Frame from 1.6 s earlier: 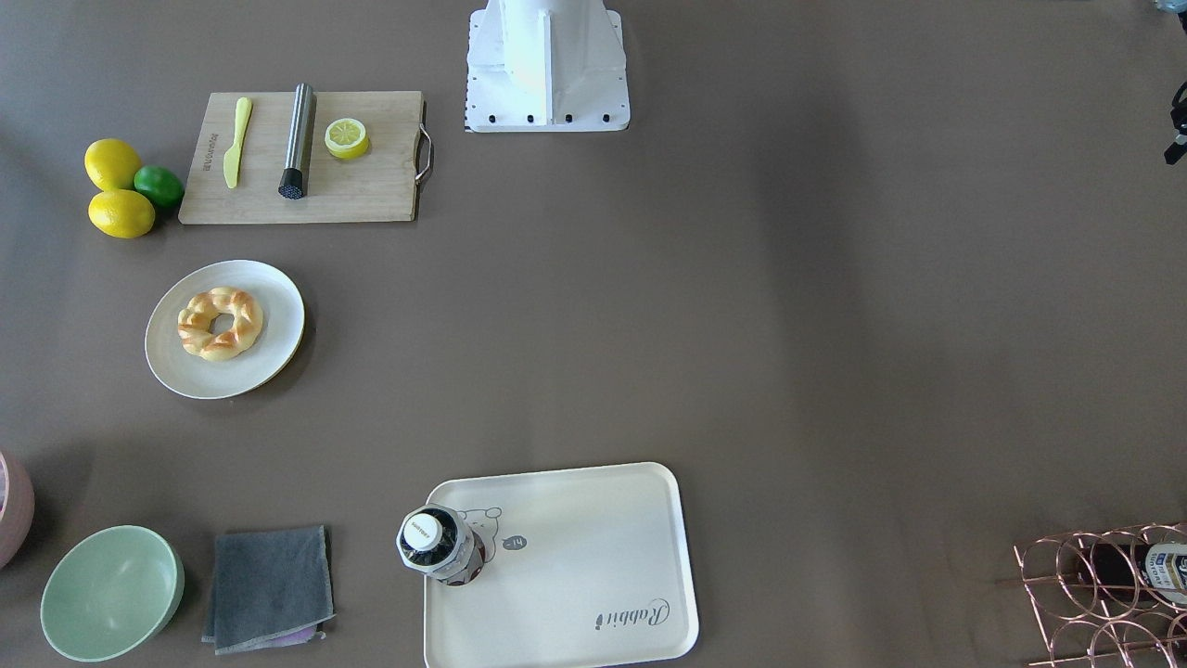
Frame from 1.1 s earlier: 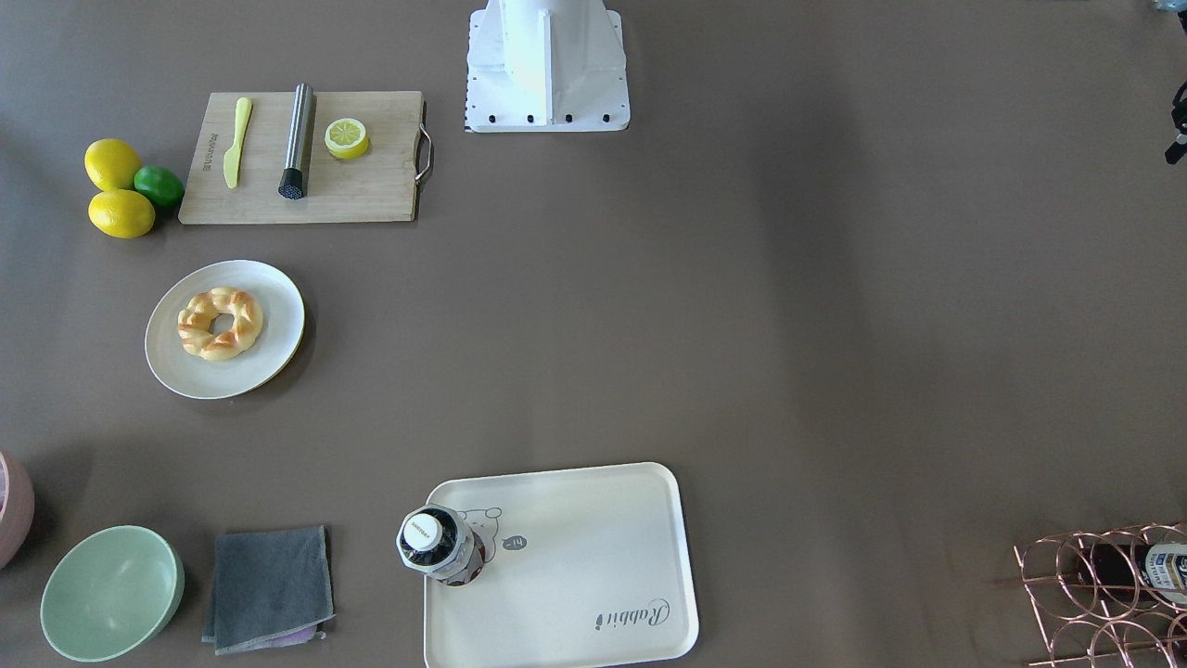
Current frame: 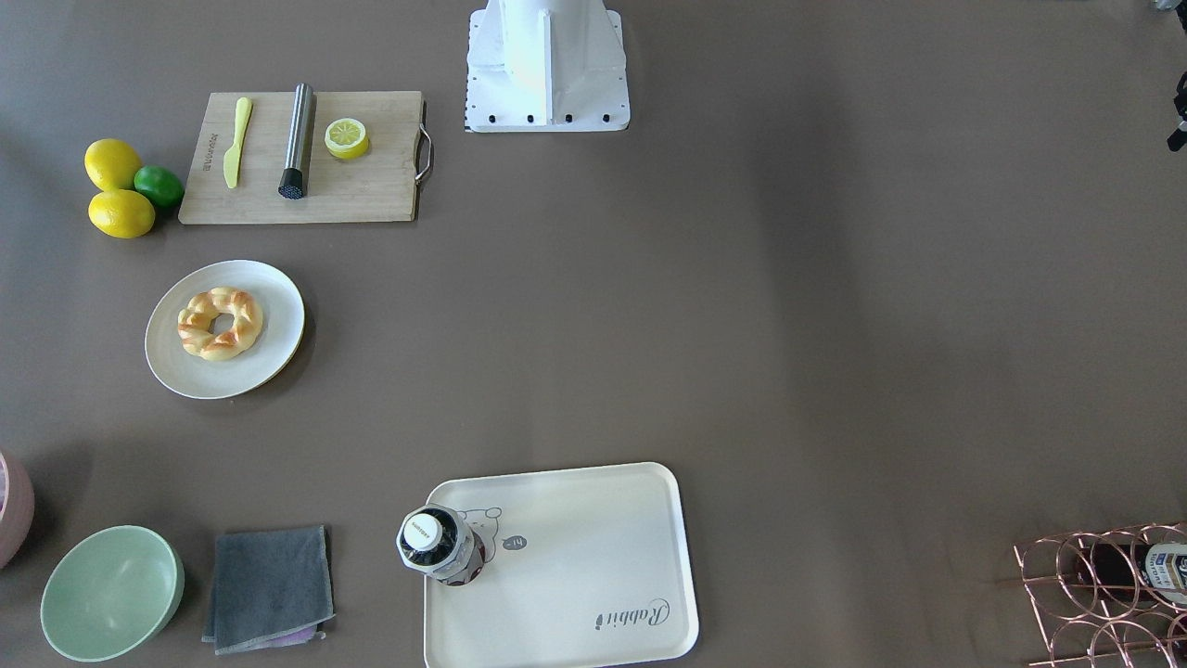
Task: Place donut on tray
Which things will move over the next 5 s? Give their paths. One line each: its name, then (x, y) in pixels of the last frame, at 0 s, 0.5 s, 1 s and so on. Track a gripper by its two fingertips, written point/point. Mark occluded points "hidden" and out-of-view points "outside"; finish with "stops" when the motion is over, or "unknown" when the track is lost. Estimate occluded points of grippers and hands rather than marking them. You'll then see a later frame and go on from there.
white round plate: (224, 328) (224, 328) (224, 328) (224, 328) (224, 328) (224, 328) (229, 330) (241, 335) (292, 315) (370, 285) (448, 256)
golden twisted donut: (221, 323) (221, 323) (221, 323) (221, 323) (221, 323) (221, 323) (225, 324) (235, 326) (286, 305) (363, 276) (440, 247)
robot's left gripper: outside/(1173, 150) outside/(1174, 148) outside/(1173, 148) outside/(1174, 149) outside/(1176, 149) outside/(1177, 146) outside/(1180, 142) outside/(1182, 137) (1164, 193)/(1102, 180) (966, 234)/(906, 223) (742, 227)/(681, 219)
robot's right gripper: outside outside outside (91, 330)/(38, 336) (154, 330)/(106, 337) (173, 341)/(130, 347) (162, 346)/(145, 348) (164, 343)/(162, 343) (209, 327)/(206, 327) (296, 301)/(293, 301) (375, 260)/(372, 261)

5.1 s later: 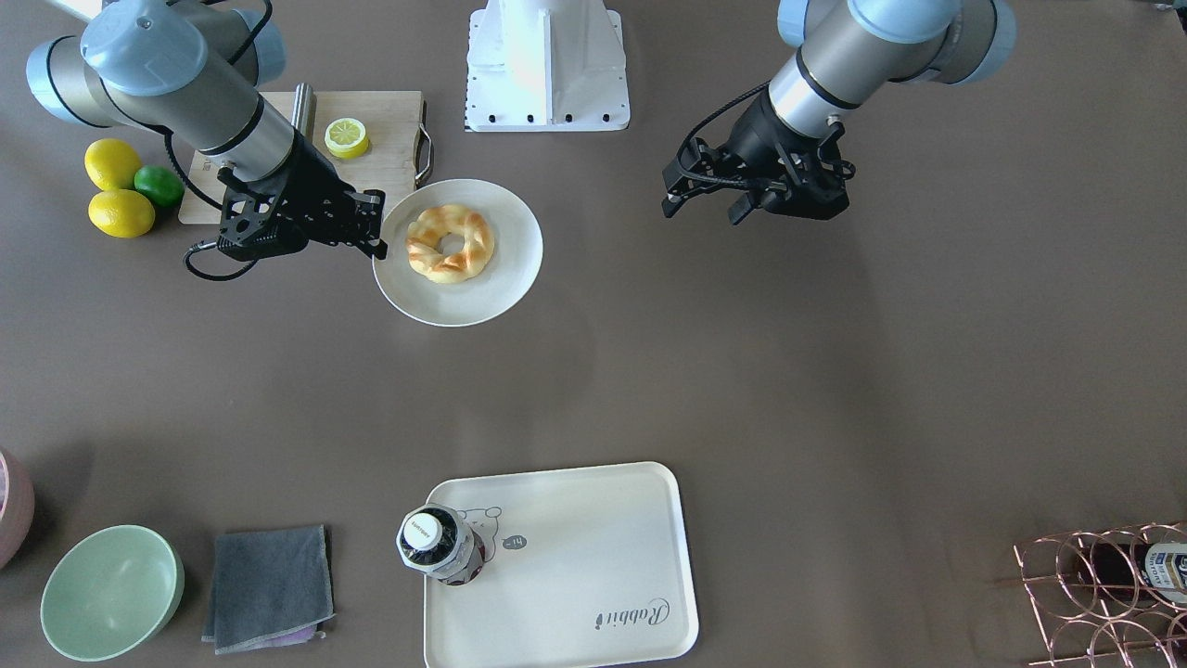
white round plate: (458, 252) (506, 225) (537, 207) (544, 204) (556, 238) (571, 305) (587, 372) (601, 452) (613, 541) (605, 562) (592, 560)
golden twisted donut: (451, 243) (497, 215) (528, 197) (535, 194) (542, 232) (549, 306) (555, 380) (567, 466) (581, 558) (573, 581) (560, 579)
robot's left gripper: (728, 225)/(667, 218) (668, 218)/(610, 212) (647, 212)/(598, 207) (629, 207)/(602, 206) (615, 206)/(610, 205) (624, 223)/(619, 223) (652, 322)/(648, 322) (659, 448)/(656, 450) (664, 510)/(661, 512) (652, 517)/(649, 519) (639, 511)/(635, 513)
robot's right gripper: (382, 255)/(379, 256) (427, 221)/(424, 221) (465, 204)/(462, 205) (471, 202)/(468, 202) (472, 200)/(469, 201) (481, 199)/(446, 206) (452, 214)/(386, 221) (397, 235)/(330, 241) (333, 246)/(263, 253) (317, 250)/(247, 257) (313, 251)/(243, 257)

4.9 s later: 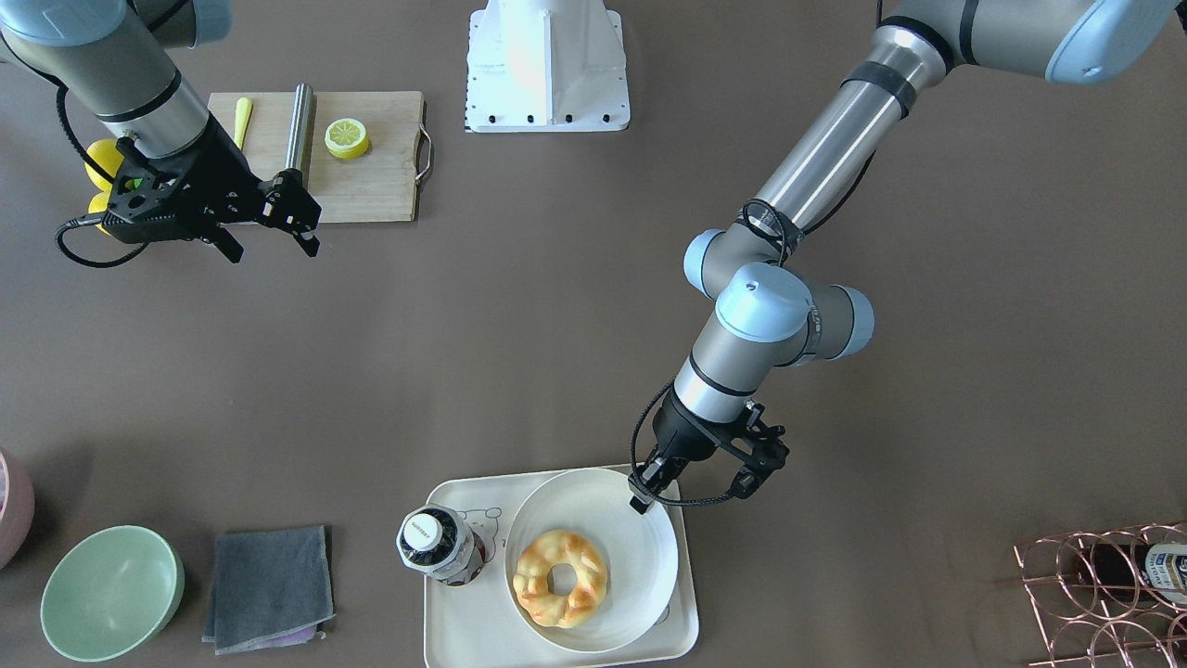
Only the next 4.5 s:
robot's left gripper: (640, 511)/(637, 514) (647, 505)/(629, 520) (673, 474)/(642, 495) (829, 374)/(788, 379) (1076, 274)/(1027, 262) outside outside outside stops
robot's right gripper: (314, 251)/(244, 257) (307, 250)/(237, 256) (262, 256)/(189, 263) (98, 271)/(16, 284) outside outside stops

